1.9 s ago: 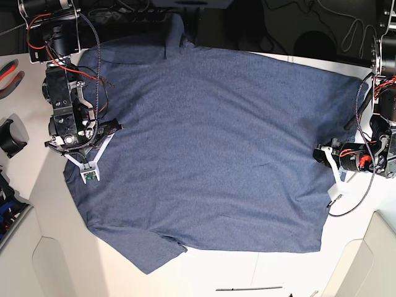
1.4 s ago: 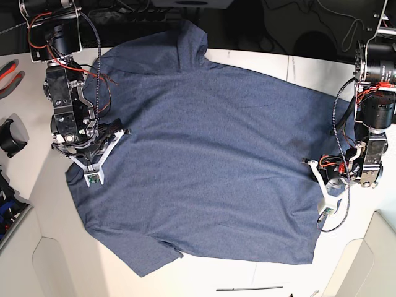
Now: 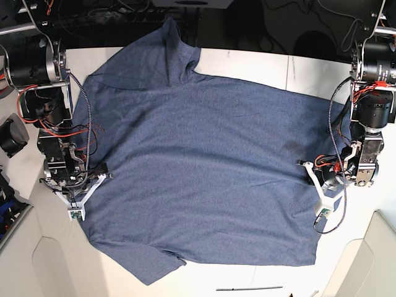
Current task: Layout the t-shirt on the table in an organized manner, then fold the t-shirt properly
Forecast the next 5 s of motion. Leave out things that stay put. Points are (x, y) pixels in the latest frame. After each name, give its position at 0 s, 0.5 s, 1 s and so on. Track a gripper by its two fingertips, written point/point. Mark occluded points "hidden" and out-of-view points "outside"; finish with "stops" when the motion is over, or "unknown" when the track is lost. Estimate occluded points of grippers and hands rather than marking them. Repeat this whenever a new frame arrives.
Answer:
robot's left gripper: (308, 174)/(307, 174) (298, 233)/(297, 232) (327, 214)/(326, 214) (339, 189)/(338, 189) (342, 194)/(340, 194) (341, 191)/(339, 191) (334, 191)/(332, 192) (334, 191)/(332, 192) (334, 191)/(332, 192) (334, 191)/(332, 192) (360, 189)/(358, 190)
robot's right gripper: (84, 185)/(84, 185) (79, 216)/(79, 216) (67, 212)/(67, 212) (27, 150)/(27, 150) (91, 99)/(82, 99) (71, 80)/(65, 78) (79, 75)/(75, 71) (93, 74)/(89, 70) (98, 78)/(94, 73) (116, 74)/(112, 70) (116, 69)/(115, 69)

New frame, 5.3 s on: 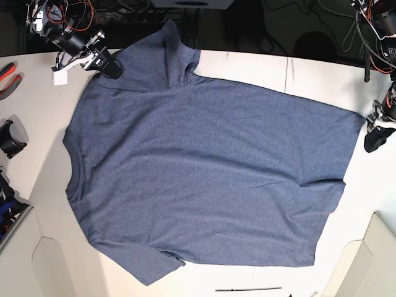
blue t-shirt: (204, 165) (204, 164) (204, 164) (204, 163) (202, 159) (203, 152) (202, 153) (199, 163) (198, 172) stops
robot's left gripper: (376, 146)/(368, 151) (371, 125)/(365, 133) (360, 118)/(355, 127) (350, 127)/(350, 128) (357, 116)/(357, 116) (361, 107)/(361, 108) (380, 110)/(380, 111) (349, 153)/(349, 153) (352, 160)/(351, 160) (349, 165)/(348, 165) (351, 164)/(350, 164)
robot's right gripper: (116, 69)/(116, 69) (118, 68)/(117, 68) (118, 68)/(118, 67) (120, 67)/(119, 67) (109, 78)/(109, 78) (108, 67)/(107, 67) (76, 74)/(75, 74) (79, 126)/(79, 126) (94, 140)/(93, 140) (95, 155)/(94, 155) (92, 155)/(92, 155)

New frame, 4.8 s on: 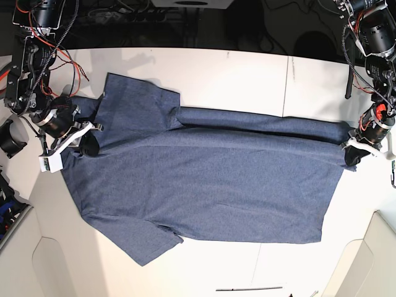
robot's left gripper: (351, 164)/(350, 165) (347, 164)/(338, 167) (377, 155)/(367, 158) (386, 168)/(377, 170) outside outside outside outside outside (366, 170)/(365, 170) (333, 156)/(333, 156)
robot's right gripper: (92, 155)/(92, 155) (98, 158)/(83, 158) (68, 177)/(55, 175) (75, 124)/(65, 122) (96, 90)/(89, 86) (122, 88)/(120, 87) (124, 139)/(123, 139) (163, 194)/(146, 197) (125, 197)/(125, 197) (83, 130)/(83, 130) (69, 131)/(69, 131)

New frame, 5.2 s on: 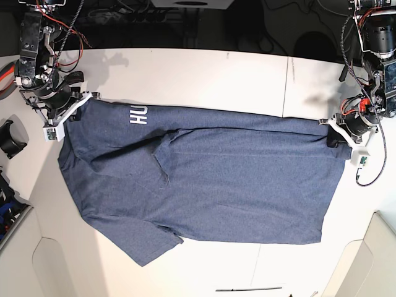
blue t-shirt: (198, 178) (199, 168) (204, 146) (202, 138) (201, 137) stops
robot's left gripper: (329, 145)/(329, 145) (329, 123)/(329, 123) (353, 89)/(353, 89) (350, 101)/(349, 101) (338, 103)/(338, 103) (338, 95)/(337, 95) (348, 139)/(348, 139) (349, 145)/(349, 145) (349, 143)/(349, 143) (349, 144)/(349, 144) (358, 176)/(358, 176)
robot's right gripper: (76, 121)/(76, 121) (65, 109)/(65, 109) (68, 81)/(68, 81) (69, 75)/(68, 75) (69, 76)/(68, 76) (69, 76)/(68, 76) (64, 122)/(64, 122) (56, 225)/(40, 225) (90, 205)/(76, 203) (93, 181)/(79, 180) (99, 181)/(98, 181)

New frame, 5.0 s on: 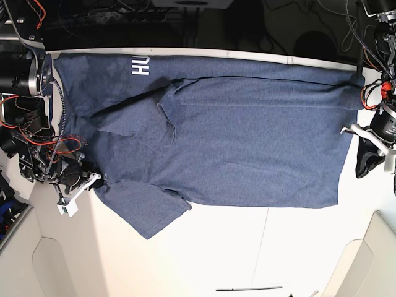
robot's left gripper: (358, 176)/(358, 176) (365, 187)/(359, 191) (342, 188)/(337, 194) (349, 192)/(343, 197) (354, 181)/(346, 187) (338, 182)/(332, 189) (330, 199)/(330, 200) (342, 193)/(336, 197) (344, 182)/(336, 188) (334, 183)/(326, 189) (328, 183)/(324, 185)

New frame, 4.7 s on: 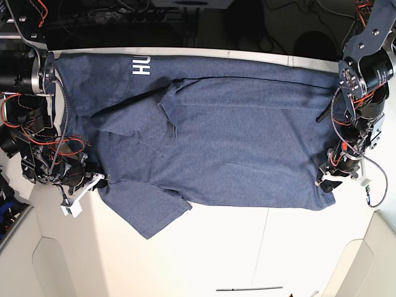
blue t-shirt: (200, 135) (200, 135) (202, 137) (203, 139) (208, 131) (207, 120) (205, 115) (204, 111) stops
robot's left gripper: (334, 183)/(325, 188) (326, 183)/(325, 184) (322, 195)/(321, 196) (342, 175)/(341, 176) (357, 177)/(357, 177) (361, 168)/(360, 169) (353, 149)/(352, 149) (357, 145)/(356, 145) (362, 135)/(361, 135) (364, 133)/(359, 136) (366, 138)/(361, 141)
robot's right gripper: (102, 185)/(101, 185) (102, 185)/(102, 185) (98, 194)/(97, 194) (108, 195)/(107, 195) (90, 181)/(89, 181) (74, 158)/(73, 159) (76, 146)/(75, 146) (72, 141)/(71, 141) (72, 141)/(71, 141) (77, 140)/(65, 142) (63, 212)/(50, 213)

